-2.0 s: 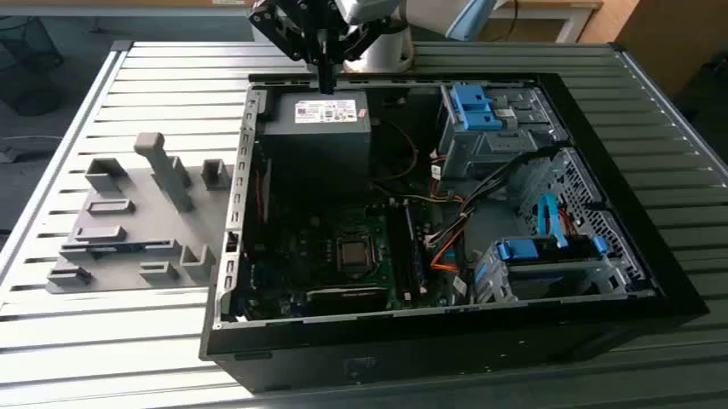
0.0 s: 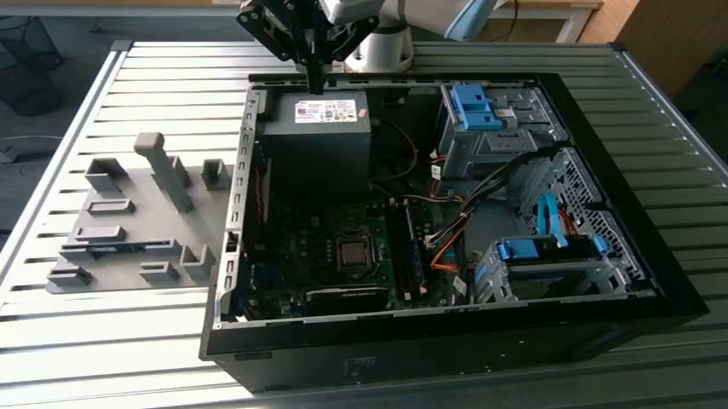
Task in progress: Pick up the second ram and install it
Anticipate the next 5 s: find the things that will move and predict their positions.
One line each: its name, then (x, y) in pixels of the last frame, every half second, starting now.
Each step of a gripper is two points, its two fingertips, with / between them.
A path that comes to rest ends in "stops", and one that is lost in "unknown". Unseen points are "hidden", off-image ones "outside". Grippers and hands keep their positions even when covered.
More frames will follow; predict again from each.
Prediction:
gripper: (317, 97)/(317, 97) (313, 97)/(312, 97) (309, 97)/(309, 97) (306, 97)/(306, 97) (304, 97)/(303, 97) (301, 97)/(301, 97) (299, 97)/(298, 97) (296, 98)/(295, 98) (293, 98)/(293, 98) stops

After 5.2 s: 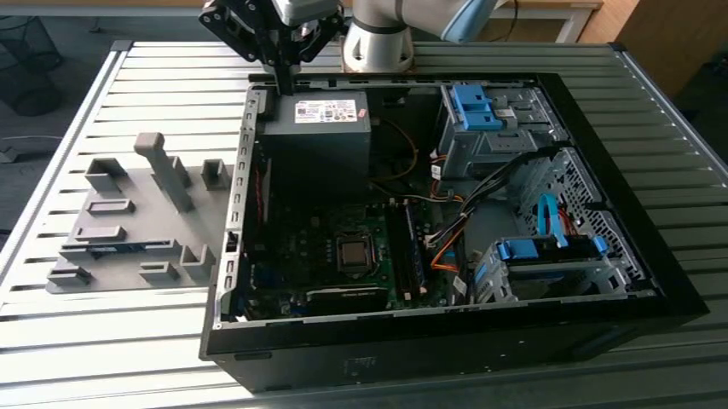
gripper: (288, 98)/(287, 98) (286, 98)/(285, 98) (284, 98)/(283, 98) (282, 98)/(281, 98) (279, 99)/(278, 99) (276, 99)/(276, 99) (274, 99)/(274, 99) (272, 99)/(271, 99) (269, 99)/(269, 99) stops

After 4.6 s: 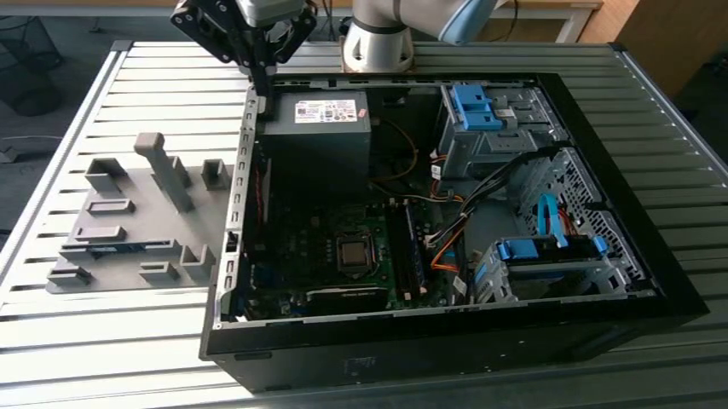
gripper: (266, 99)/(265, 99) (263, 99)/(263, 99) (261, 99)/(260, 99) (258, 99)/(258, 99) (255, 100)/(255, 100) (253, 100)/(252, 100) (250, 100)/(249, 100) (247, 100)/(247, 100) (244, 100)/(244, 100) stops

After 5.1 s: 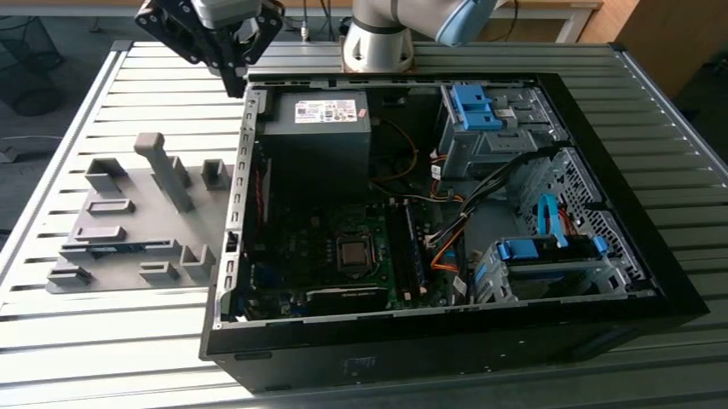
gripper: (238, 100)/(238, 100) (236, 101)/(235, 101) (233, 101)/(232, 101) (230, 101)/(230, 101) (228, 101)/(227, 101) (225, 101)/(225, 101) (223, 101)/(222, 101) (220, 101)/(219, 101) (217, 101)/(217, 101) (214, 102)/(214, 102) (211, 102)/(211, 102)

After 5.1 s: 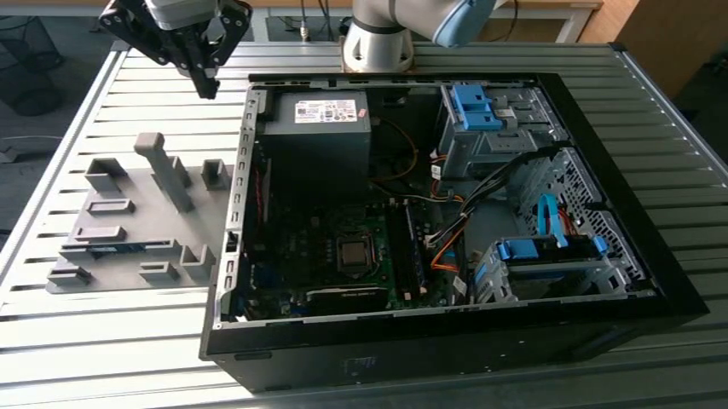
gripper: (211, 102)/(210, 102) (208, 102)/(207, 102) (205, 102)/(204, 102) (202, 102)/(201, 102) (198, 102)/(198, 102) (195, 102)/(195, 102) (192, 102)/(192, 102) (189, 103)/(188, 103) (186, 103)/(185, 103) (183, 103)/(182, 103) (179, 103)/(179, 103)

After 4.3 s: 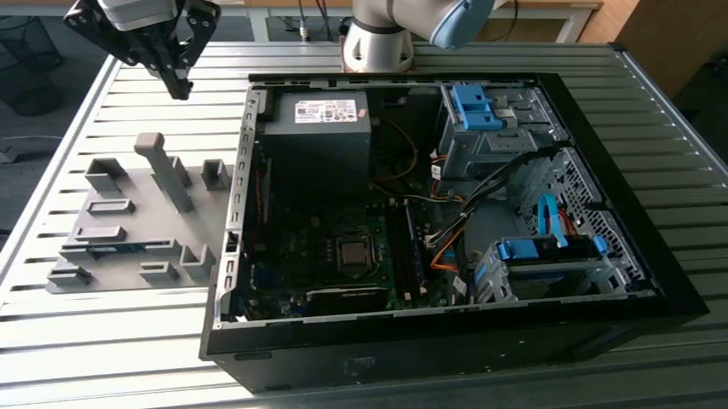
gripper: (184, 103)/(183, 103) (181, 103)/(180, 103) (177, 103)/(177, 103) (174, 103)/(174, 103) (170, 103)/(169, 103) (162, 104)/(162, 104) (151, 107)/(150, 107) (144, 114)/(144, 114) (139, 120)/(138, 120) (133, 126)/(133, 126) (129, 128)/(129, 128)

